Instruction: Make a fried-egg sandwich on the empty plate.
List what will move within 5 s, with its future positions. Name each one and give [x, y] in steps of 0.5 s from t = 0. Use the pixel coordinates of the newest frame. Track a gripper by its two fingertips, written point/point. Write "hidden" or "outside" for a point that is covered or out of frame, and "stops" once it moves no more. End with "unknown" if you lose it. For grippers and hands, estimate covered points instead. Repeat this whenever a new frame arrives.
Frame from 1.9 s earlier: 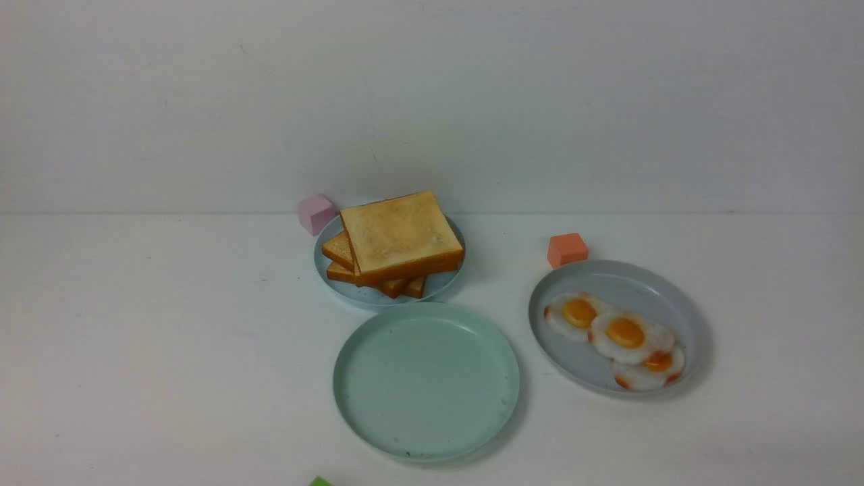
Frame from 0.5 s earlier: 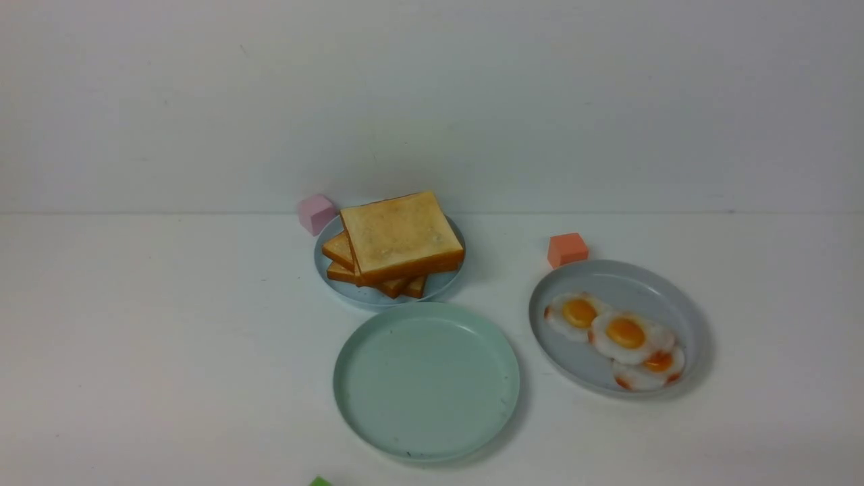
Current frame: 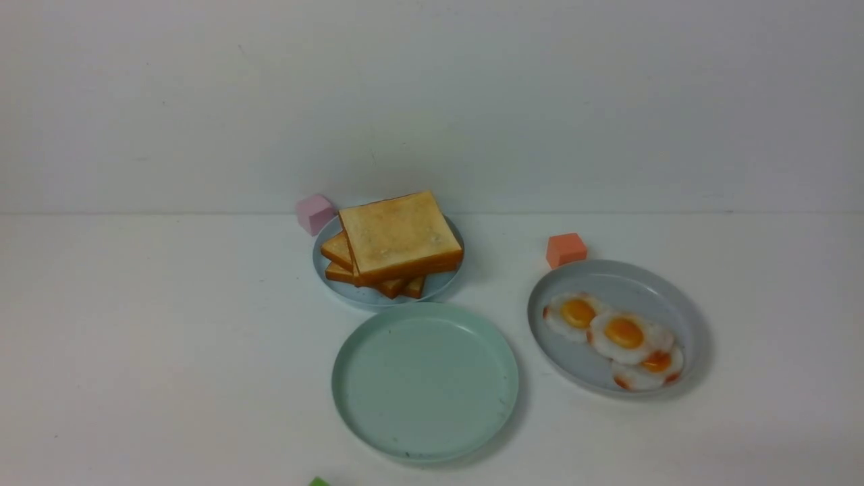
slice of toast: [401, 238] [401, 238] [401, 238] [401, 238] [401, 238] [401, 238] [398, 235] [403, 209] [443, 236] [414, 347] [424, 377]
robot's left gripper: outside [143, 401]/[150, 400] [255, 339]/[262, 340] [334, 315]/[334, 315] [396, 244]/[400, 246] [380, 247]/[407, 273] [387, 258]/[397, 269] [397, 235]/[401, 239] [440, 259]/[444, 263] [411, 374]/[414, 378] [420, 403]/[425, 411]

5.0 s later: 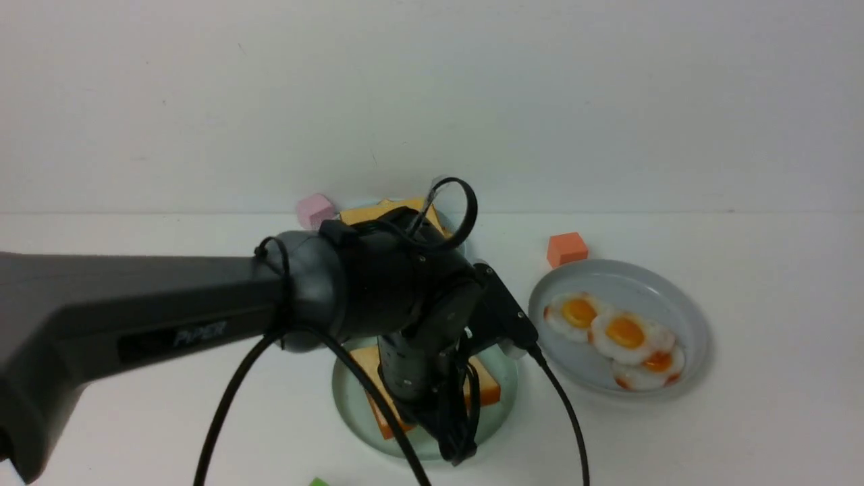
fried egg: [630, 336] [630, 336] [630, 336] [630, 336] [630, 337] [640, 336] [649, 323] [606, 279] [451, 346] [433, 348] [427, 355]
robot's left gripper: [420, 403]/[425, 411] [416, 344]/[448, 395] [236, 270]/[236, 270] outside [61, 374]/[61, 374] [64, 364]/[64, 364] [63, 364]/[63, 364] [57, 356]/[57, 356] [51, 343]/[51, 343] stops
robot's right gripper: outside outside [721, 348]/[731, 341] [613, 357]/[645, 335] [592, 363]/[634, 326] [606, 359]/[638, 328] [644, 308]/[649, 303] [596, 265]/[602, 259] [445, 326]/[451, 320] [426, 332]/[432, 326] [420, 341]/[433, 328]

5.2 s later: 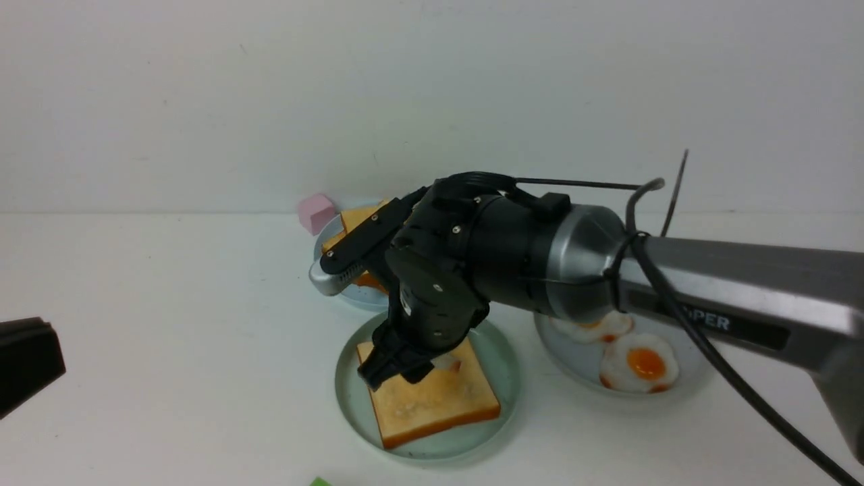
fried egg: [424, 358] [417, 380] [416, 379] [416, 379] [416, 379] [416, 379] [416, 379] [416, 379] [416, 379] [416, 379] hidden
slice of toast: [398, 242] [398, 242] [398, 242] [398, 242] [398, 241] [396, 240] [395, 236] [393, 225] [401, 227] [409, 304] [423, 364]
robot's left gripper: [52, 344]/[53, 346] [52, 344]/[54, 347] [286, 367]/[286, 367] [362, 281]/[362, 281] [371, 248]/[385, 267] [372, 260]/[386, 284] [380, 272]/[380, 272] [377, 253]/[377, 254] [389, 240]/[390, 241] [383, 344]/[384, 345] [405, 401]/[405, 401]
robot's right gripper: [407, 361]/[441, 327] [384, 360]/[431, 311] [570, 223]/[570, 222] [861, 308]/[862, 308] outside outside outside outside outside outside outside

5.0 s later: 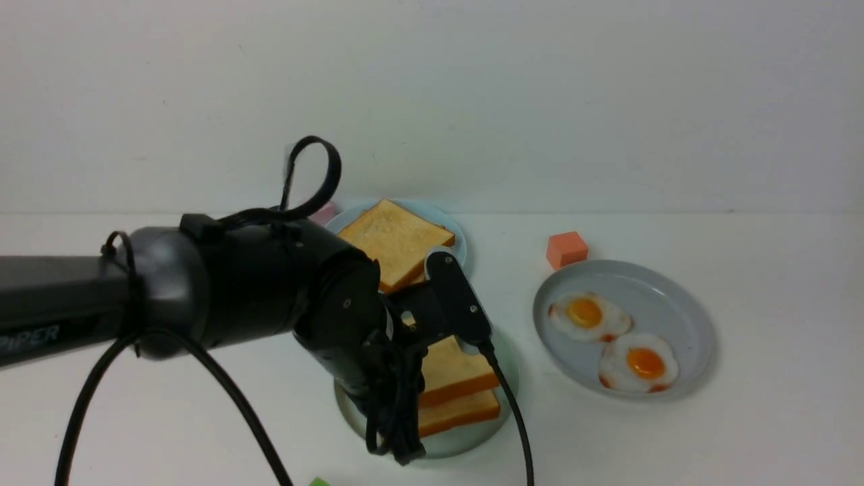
robot's left gripper: [405, 400]/[405, 401] [405, 402]/[411, 417] [417, 310]/[441, 341] [238, 290]/[238, 290] outside outside outside outside outside outside outside

